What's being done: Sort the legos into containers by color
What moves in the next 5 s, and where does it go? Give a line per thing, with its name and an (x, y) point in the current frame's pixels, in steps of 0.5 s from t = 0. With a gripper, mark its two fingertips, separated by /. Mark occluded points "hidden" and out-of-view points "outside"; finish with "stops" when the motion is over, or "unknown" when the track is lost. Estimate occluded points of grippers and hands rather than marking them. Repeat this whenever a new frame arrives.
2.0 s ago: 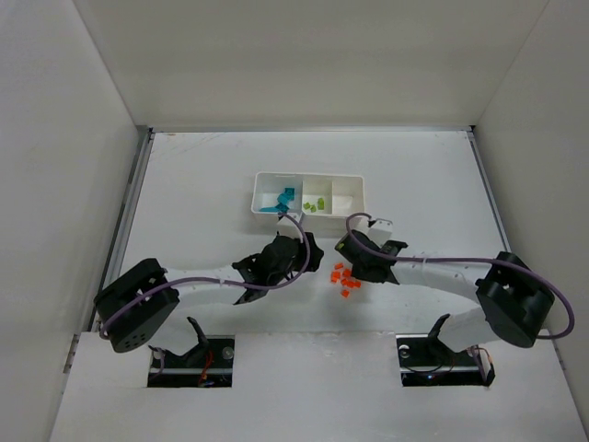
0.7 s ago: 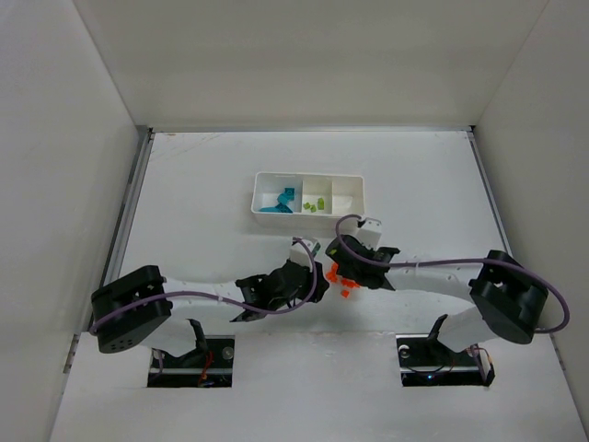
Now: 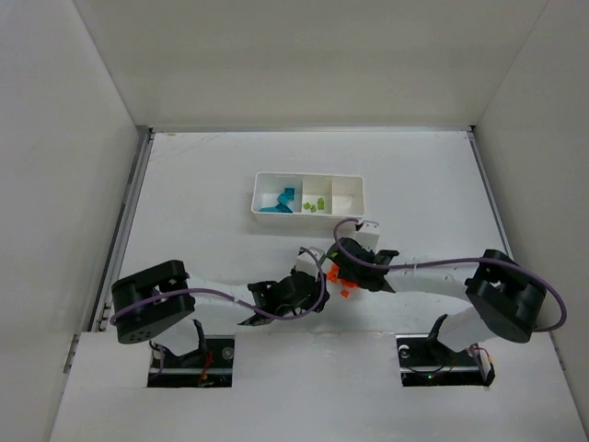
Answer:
robot's left gripper: (318, 290)/(329, 294) (320, 286)/(331, 290) (319, 284)/(330, 288) (324, 282)/(335, 285) (331, 274)/(342, 277) (331, 276)/(338, 279) (330, 231)/(337, 232) (336, 197)/(343, 197) (332, 195)/(346, 196) (307, 224)/(320, 226) (317, 261)/(330, 266)
robot's right gripper: (344, 269)/(354, 270) (346, 262)/(349, 263) (349, 210)/(352, 211) (340, 201)/(353, 203) (353, 220)/(365, 223) (363, 240)/(374, 244) (353, 261)/(359, 261) (342, 283)/(357, 283) (341, 289)/(353, 289) (345, 291)/(349, 291) (344, 246)/(348, 247)

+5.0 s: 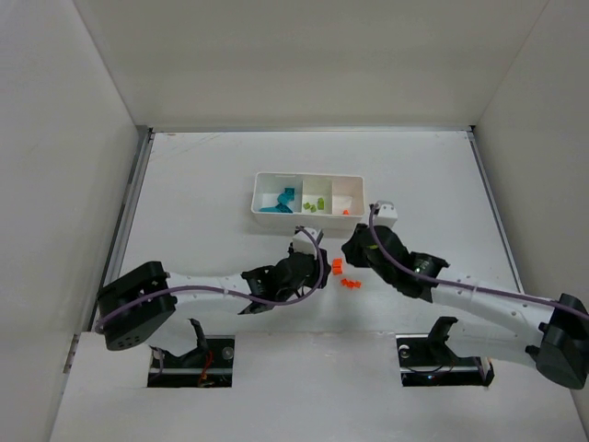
orange lego brick: (337, 271) hidden hidden hidden hidden hidden (351, 202) (351, 207) (351, 211) hidden hidden
robot's left gripper: (317, 261)/(330, 266) (322, 269)/(335, 274) (331, 269)/(345, 274) (336, 266)/(345, 269) (332, 264)/(338, 267) (332, 214)/(339, 215) (334, 198)/(349, 200) (311, 219)/(325, 220) (298, 248)/(312, 250) (310, 259)/(324, 262) (322, 262)/(338, 267)
robot's right gripper: (344, 246)/(348, 246) (343, 200)/(349, 201) (336, 200)/(350, 201) (345, 216)/(359, 217) (354, 226)/(367, 228) (364, 240)/(377, 243) (354, 257)/(368, 260) (335, 262)/(350, 263) (337, 260)/(342, 261) (342, 212)/(348, 212) (341, 200)/(355, 202)

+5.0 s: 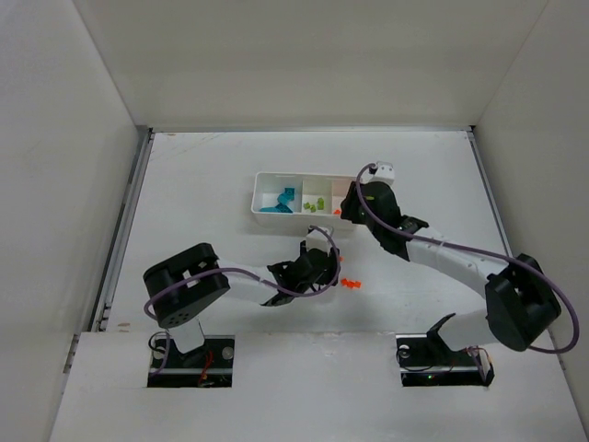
orange lego brick: (337, 259) hidden hidden hidden hidden hidden (334, 205) stops
robot's left gripper: (323, 262)/(339, 267) (330, 256)/(343, 260) (334, 256)/(342, 258) (333, 254)/(340, 257) (340, 198)/(348, 200) (333, 198)/(349, 201) (309, 224)/(325, 226) (288, 232)/(304, 232) (284, 243)/(300, 244) (313, 274)/(330, 281) (339, 284)/(355, 295)
robot's right gripper: (343, 203)/(356, 205) (356, 227)/(368, 230) (359, 232)/(371, 234) (360, 231)/(372, 234) (362, 233)/(371, 235) (346, 264)/(357, 265) (339, 272)/(348, 271) (338, 279)/(345, 278) (340, 280)/(343, 279) (353, 207)/(356, 208) (342, 197)/(356, 199)

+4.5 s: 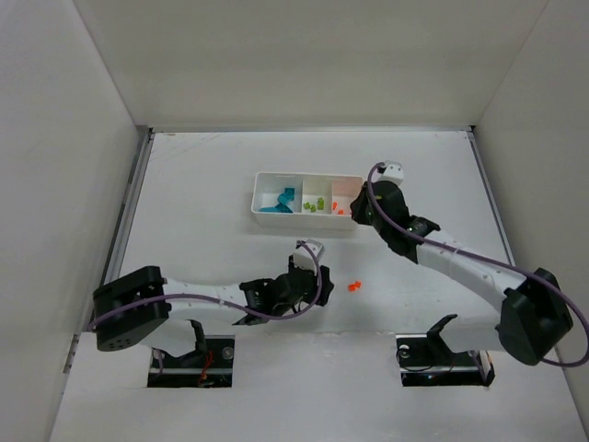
orange lego brick: (352, 287) hidden hidden hidden hidden hidden hidden (347, 210) stops
robot's left gripper: (316, 276)/(332, 283) (340, 285)/(356, 295) (349, 287)/(362, 296) (351, 284)/(357, 289) (345, 254)/(351, 257) (346, 199)/(353, 200) (331, 200)/(346, 203) (305, 213)/(319, 213) (275, 220)/(289, 218) (267, 222)/(281, 219) (263, 221)/(277, 218)
robot's right gripper: (353, 204)/(356, 205) (343, 196)/(356, 198) (350, 201)/(363, 203) (356, 207)/(369, 209) (372, 229)/(376, 230) (362, 257)/(367, 258) (355, 274)/(363, 275) (355, 280)/(362, 281) (348, 283)/(355, 283) stops

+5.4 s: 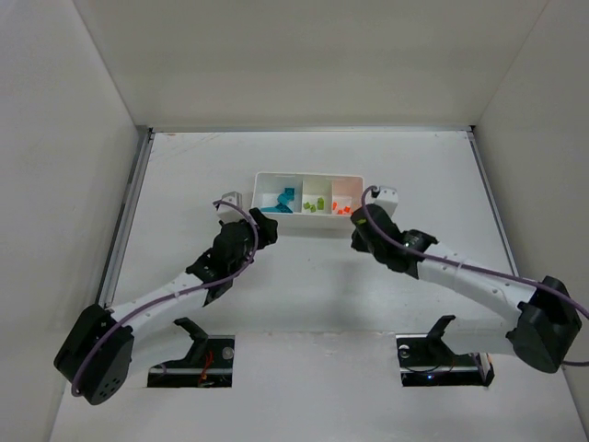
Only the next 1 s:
robot's left gripper: (257, 225)/(274, 220) (232, 233)/(261, 223) (223, 245)/(251, 232)
robot's right gripper: (355, 235)/(358, 235) (345, 199)/(355, 201) (372, 217)/(390, 223)

